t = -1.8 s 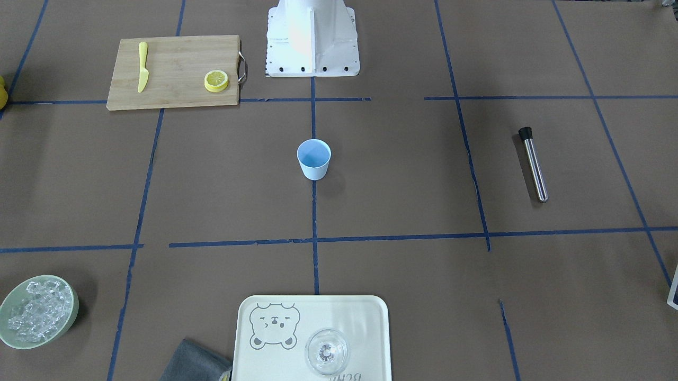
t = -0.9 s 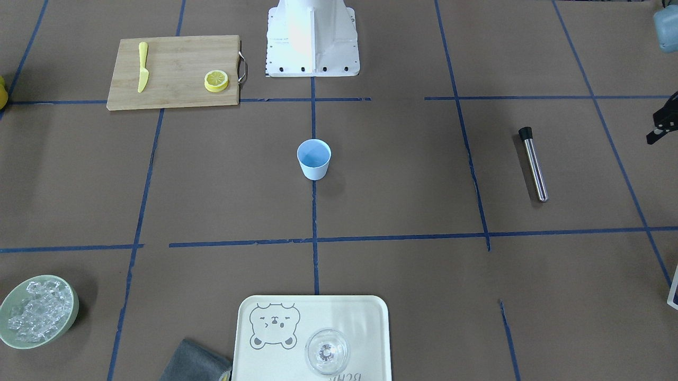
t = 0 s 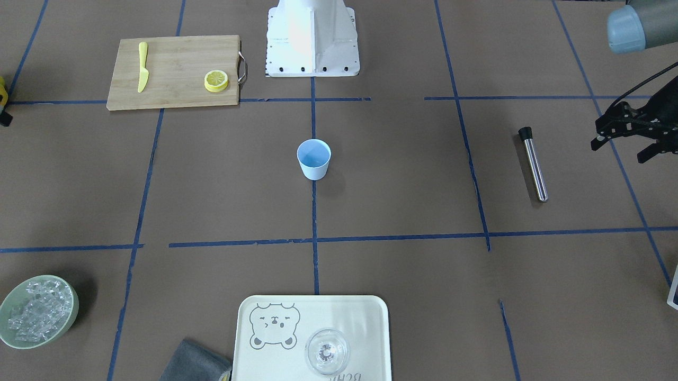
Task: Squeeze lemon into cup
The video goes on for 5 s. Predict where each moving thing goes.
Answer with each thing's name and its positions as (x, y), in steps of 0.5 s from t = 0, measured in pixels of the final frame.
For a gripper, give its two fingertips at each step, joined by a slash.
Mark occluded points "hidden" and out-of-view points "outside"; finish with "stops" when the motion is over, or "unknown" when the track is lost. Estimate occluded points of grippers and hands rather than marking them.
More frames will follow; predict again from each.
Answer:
robot's right gripper: outside (121, 112)/(80, 113) (201, 93)/(165, 93) (219, 84)/(185, 85) (229, 81)/(195, 82) (233, 81)/(200, 82) (233, 82)/(201, 83) (228, 86)/(205, 86) (222, 89)/(202, 89) (217, 89)/(206, 89) (218, 84)/(205, 84)

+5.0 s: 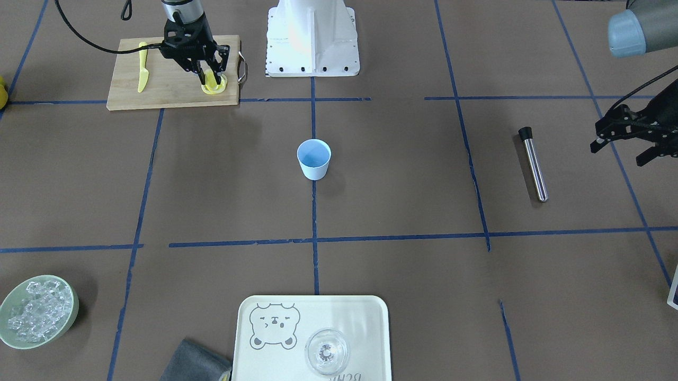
lemon slice: (211, 77) (218, 74) (225, 70) (261, 91) (306, 121) (310, 132) (314, 143) (315, 152) (316, 161) stops
lemon slice: (211, 81) (207, 94) (202, 106) stops
robot's left gripper: (636, 163)/(593, 150) (636, 163)/(593, 150) (636, 163)/(593, 150) (636, 163)/(593, 150) (636, 162)/(593, 150) (636, 162)/(593, 150) (636, 162)/(593, 150) (636, 162)/(593, 150) (634, 164)/(592, 153) (585, 163)/(548, 157) (567, 165)/(532, 165)
robot's right gripper: (218, 85)/(205, 85) (216, 79)/(202, 79) (225, 76)/(211, 76) (270, 86)/(255, 86) (314, 124)/(298, 124) (326, 149)/(310, 148) (326, 154)/(308, 154) (334, 153)/(299, 152) (327, 153)/(287, 152) (267, 156)/(223, 156) (189, 161)/(138, 166)

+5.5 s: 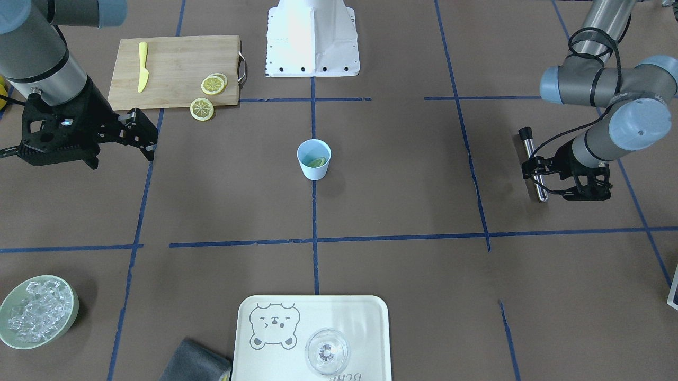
steel muddler with black tip: (533, 164) (532, 164) (532, 164) (530, 171) (527, 188) (488, 185) (437, 174) (390, 161) (364, 135) (339, 110) (329, 116)
robot's left gripper: (559, 176)/(525, 175) (551, 178)/(520, 177) (539, 179)/(529, 179) (537, 176)/(526, 175) (540, 196)/(527, 195) (512, 210)/(495, 208) (446, 195)/(428, 190) (402, 164)/(383, 156) (367, 131)/(350, 123) (346, 104)/(331, 97) (333, 108)/(319, 103)
robot's right gripper: (150, 159)/(98, 167) (147, 159)/(94, 166) (145, 157)/(92, 165) (140, 158)/(86, 165) (113, 160)/(60, 165) (51, 157)/outside outside outside outside outside outside

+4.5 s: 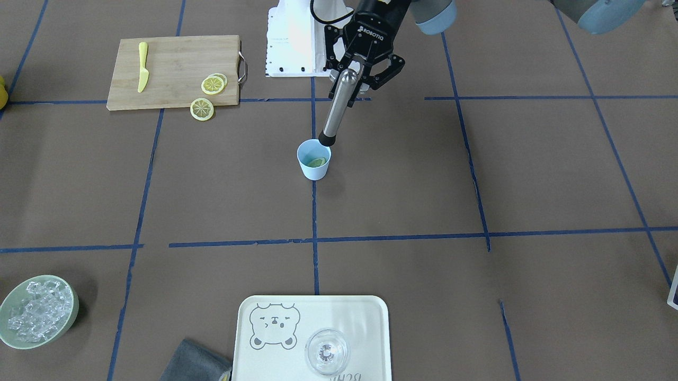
steel muddler with black tip: (337, 108) (328, 116) (319, 125) (315, 128) (315, 136) (316, 140) (316, 142) (312, 126) (309, 112) (332, 124) (367, 130)
robot's left gripper: (344, 102)/(329, 95) (332, 110)/(318, 104) (327, 121)/(314, 116) (321, 125)/(308, 120) (322, 132)/(309, 128) (320, 135)/(307, 131) (320, 138)/(308, 134) (319, 135)/(306, 131) (314, 107)/(301, 102) (332, 111)/(318, 105) (374, 134)/(360, 127)

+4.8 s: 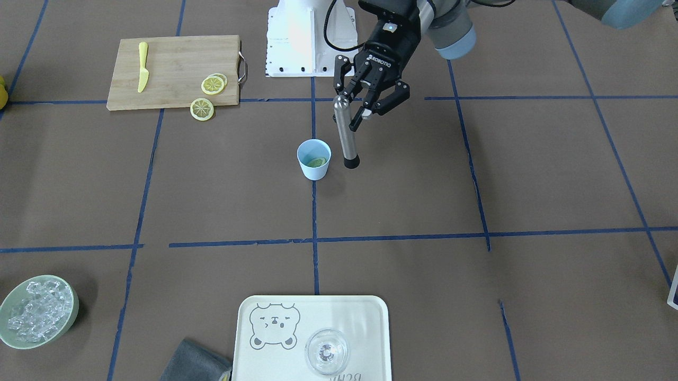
steel muddler with black tip: (346, 132) (408, 127) (443, 124) (470, 124) (476, 130) (494, 145) (511, 159) (525, 171) (524, 172) stops
robot's left gripper: (355, 131)/(341, 124) (412, 134)/(399, 127) (448, 129)/(436, 123) (475, 136)/(462, 132) (482, 143)/(470, 142) (495, 160)/(484, 160) (529, 181)/(517, 182) (537, 185)/(525, 187) (549, 183)/(515, 188) (577, 189)/(536, 194) outside/(633, 176)

